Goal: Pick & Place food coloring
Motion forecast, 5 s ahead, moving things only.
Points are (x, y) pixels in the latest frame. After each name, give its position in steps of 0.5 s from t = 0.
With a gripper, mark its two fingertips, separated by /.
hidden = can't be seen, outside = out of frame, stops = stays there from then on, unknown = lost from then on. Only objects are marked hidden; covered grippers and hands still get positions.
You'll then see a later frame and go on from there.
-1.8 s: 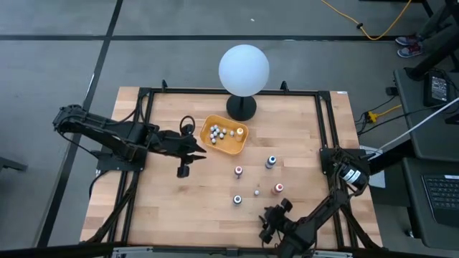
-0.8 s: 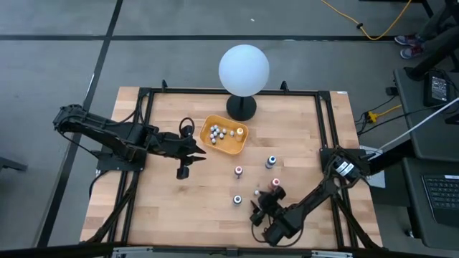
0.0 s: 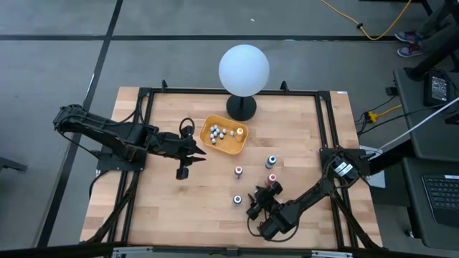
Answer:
robot's left gripper: (206, 155)/(206, 159) (206, 154)/(206, 159) (206, 154)/(206, 158) (206, 154)/(206, 158) (206, 154)/(206, 158) (208, 153)/(207, 158) (203, 143)/(202, 148) (196, 131)/(195, 136) (219, 123)/(216, 136) (228, 117)/(227, 127) (228, 124)/(227, 129)
robot's right gripper: (253, 197)/(260, 190) (256, 200)/(263, 193) (257, 200)/(262, 194) (258, 198)/(261, 195) (260, 200)/(262, 197) (264, 205)/(267, 201) (262, 186)/(264, 181) (236, 150)/(237, 146) (225, 130)/(225, 126) stops

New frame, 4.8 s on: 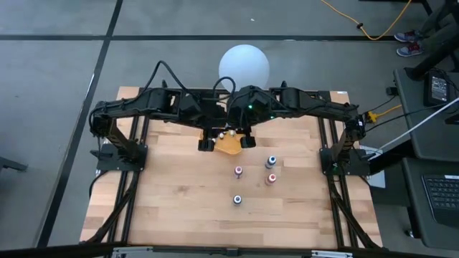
small white bottle cap: hidden hidden (224, 126) (225, 125) (225, 125) (225, 125) (225, 125) hidden (192, 120) hidden hidden
robot's left gripper: (228, 123)/(227, 130) (227, 126)/(227, 128) (223, 125)/(222, 133) (223, 120)/(222, 129) (222, 119)/(221, 128) (223, 125)/(222, 128) (224, 125)/(224, 128) (217, 118)/(217, 121) (189, 118)/(189, 121) (213, 135)/(212, 138) (222, 138)/(221, 140)
robot's right gripper: (226, 129)/(225, 124) (226, 129)/(225, 124) (226, 128)/(225, 124) (225, 127)/(225, 123) (226, 128)/(225, 123) (226, 128)/(226, 124) (225, 130)/(224, 123) (231, 133)/(229, 120) (289, 120)/(292, 109) (287, 141)/(289, 131) (286, 143)/(288, 133)

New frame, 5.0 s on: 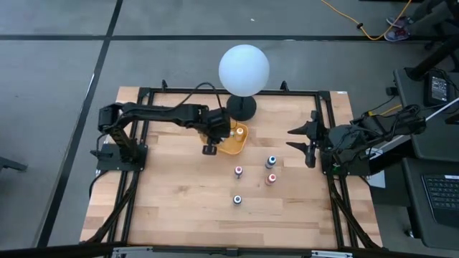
blue food coloring bottle: (270, 162) (270, 162) (270, 162) (270, 162) (270, 162) (270, 162) (270, 162) (270, 162) (270, 162) (270, 161) (261, 151)
robot's left gripper: (222, 138)/(221, 140) (219, 138)/(219, 141) (218, 139)/(218, 142) (218, 138)/(217, 141) (218, 136)/(218, 142) (215, 133)/(215, 139) (203, 130)/(204, 136) (193, 131)/(194, 137) (195, 132)/(196, 137) (197, 129)/(197, 134) (197, 129)/(197, 134)
robot's right gripper: (286, 143)/(288, 133) (287, 144)/(288, 134) (286, 143)/(288, 133) (286, 143)/(288, 133) (287, 143)/(288, 133) (287, 145)/(288, 135) (284, 148)/(285, 138) (278, 160)/(282, 148) (268, 164)/(273, 154) (268, 162)/(272, 156) (259, 152)/(262, 147)

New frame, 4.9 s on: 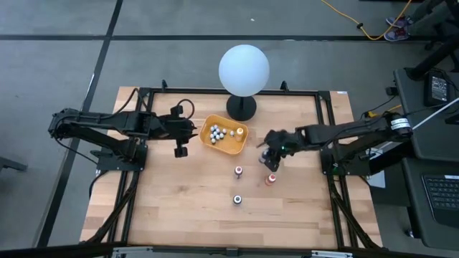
blue food coloring bottle: (265, 156) (247, 131) (229, 137) stops
robot's left gripper: (197, 129)/(197, 134) (192, 122)/(193, 126) (190, 118)/(191, 123) (190, 119)/(191, 123) (190, 119)/(191, 123) (190, 119)/(191, 123) (190, 119)/(191, 123) (190, 119)/(191, 123) (190, 119)/(191, 123) (190, 119)/(191, 123) (191, 123)/(192, 128)
robot's right gripper: (263, 157)/(266, 152) (246, 134)/(248, 127) (227, 141)/(228, 135) (223, 140)/(224, 134) (224, 139)/(225, 133) (224, 139)/(225, 132) (224, 140)/(225, 133) (224, 140)/(225, 133) (224, 139)/(225, 131) (223, 139)/(225, 129) (239, 143)/(241, 132)

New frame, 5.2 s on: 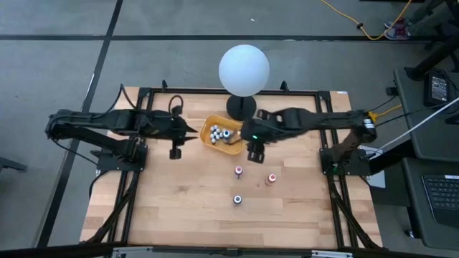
robot's left gripper: (197, 132)/(197, 137) (213, 141)/(212, 146) (228, 147)/(227, 155) (233, 161)/(233, 172) (239, 167)/(239, 178) (240, 165)/(240, 174) (239, 165)/(239, 174) (239, 165)/(239, 171) (234, 149)/(235, 156) (226, 140)/(227, 147) (223, 140)/(224, 147)
robot's right gripper: (247, 144)/(250, 133) (263, 149)/(266, 139) (274, 154)/(275, 143) (278, 153)/(278, 141) (281, 154)/(281, 143) stops

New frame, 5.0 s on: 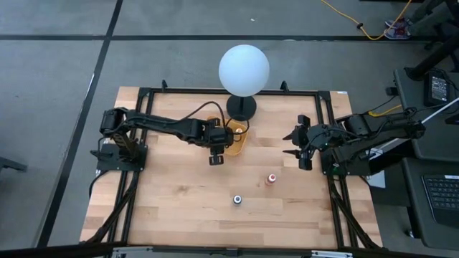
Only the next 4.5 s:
robot's left gripper: (223, 140)/(224, 147) (222, 141)/(222, 147) (222, 139)/(223, 146) (222, 139)/(223, 147) (217, 134)/(218, 143) (223, 166)/(224, 176) (231, 191)/(231, 201) (236, 195)/(236, 205) (236, 189)/(236, 202) (226, 179)/(227, 191)
robot's right gripper: (283, 152)/(283, 140) (283, 152)/(284, 140) (283, 152)/(284, 140) (283, 152)/(284, 140) (284, 152)/(284, 140) (284, 152)/(283, 141) (285, 154)/(283, 143) (285, 156)/(283, 145) (286, 157)/(285, 145) (277, 162)/(276, 151)

